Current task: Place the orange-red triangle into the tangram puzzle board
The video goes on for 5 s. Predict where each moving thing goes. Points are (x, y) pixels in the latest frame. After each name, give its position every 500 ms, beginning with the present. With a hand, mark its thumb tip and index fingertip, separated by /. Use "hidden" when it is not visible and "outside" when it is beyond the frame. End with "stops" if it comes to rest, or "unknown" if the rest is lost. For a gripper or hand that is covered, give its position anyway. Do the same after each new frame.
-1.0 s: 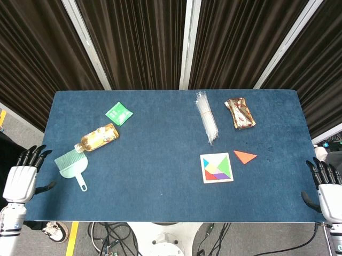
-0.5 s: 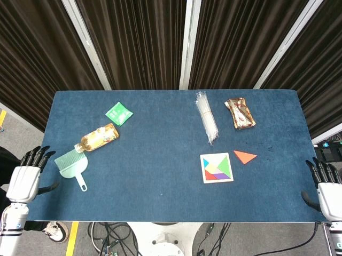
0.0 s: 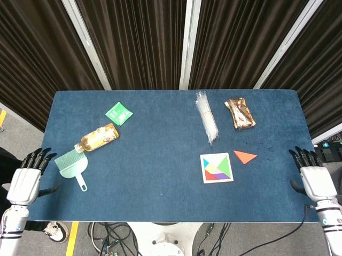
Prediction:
orange-red triangle piece: (245, 157) (245, 157) (245, 157) (245, 157) (245, 157) (244, 157) (242, 157) (228, 157) (219, 159) (216, 159) (215, 159)
left robot hand: (59, 186)/(57, 154) (58, 186)/(56, 155) (57, 187)/(55, 155) (56, 188)/(53, 157) (54, 189)/(52, 158) (54, 189)/(51, 158) (54, 189)/(51, 158) (53, 189)/(51, 158) (52, 189)/(49, 158) stops
right robot hand: (291, 181)/(289, 150) (268, 174)/(263, 143) (254, 172)/(249, 144) (250, 168)/(245, 146) (247, 166)/(244, 150) (245, 165)/(242, 151) (243, 165)/(240, 151) (231, 165)/(226, 151) (222, 166)/(216, 153) (219, 167)/(213, 154) (218, 167)/(212, 154)

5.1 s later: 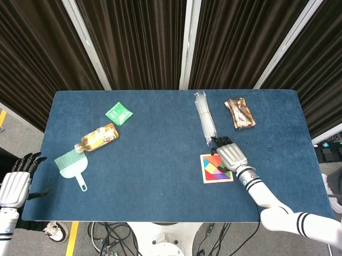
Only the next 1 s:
right robot hand: (217, 167)/(212, 154) (219, 167)/(212, 153) (250, 168)/(246, 143)

